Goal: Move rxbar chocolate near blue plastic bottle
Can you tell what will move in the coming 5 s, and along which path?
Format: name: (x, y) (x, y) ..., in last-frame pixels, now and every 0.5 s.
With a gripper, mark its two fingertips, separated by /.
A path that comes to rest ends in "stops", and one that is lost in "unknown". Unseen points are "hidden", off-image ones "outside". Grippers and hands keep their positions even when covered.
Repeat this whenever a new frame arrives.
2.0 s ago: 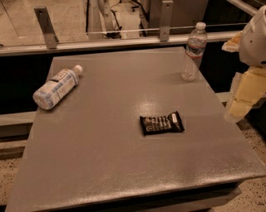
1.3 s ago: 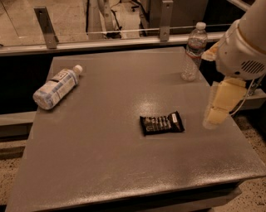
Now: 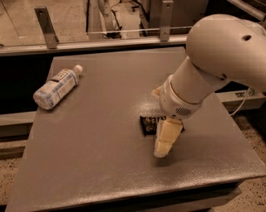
robot gripper with yellow fingers: (160, 155)/(153, 94) (159, 151)/(153, 101) (155, 141)/(152, 111) (151, 125)/(149, 113) (147, 123)/(146, 117) (150, 121)/(149, 115) (152, 121)/(150, 114) (154, 139)/(150, 100) (156, 151)/(151, 95) (155, 153)/(151, 101) (151, 142)/(148, 111)

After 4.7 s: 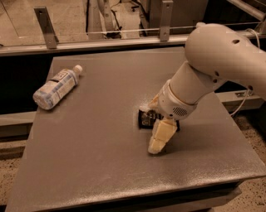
robot gripper with yellow fingers: (153, 152)/(150, 106) (150, 137)/(147, 114) (148, 128)/(147, 115) (148, 122)/(146, 113) (148, 116)/(146, 112) (150, 117)/(148, 113) (153, 128)/(150, 100) (158, 140)/(155, 87) (157, 140)/(154, 96) (154, 134)/(152, 108) (153, 129)/(151, 110)

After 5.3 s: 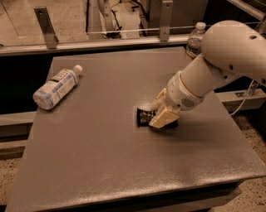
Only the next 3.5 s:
black chocolate RXBAR: (158, 118) (147, 101) (128, 90) (109, 87) (95, 93) (90, 95) (88, 96) (88, 96)
robot gripper with yellow fingers: (153, 125)/(152, 108) (142, 108)/(141, 92) (124, 97)/(124, 82) (104, 94)/(105, 79) (90, 99)/(91, 85) (85, 100)/(87, 86) (81, 107)/(86, 82) (84, 114)/(91, 71)

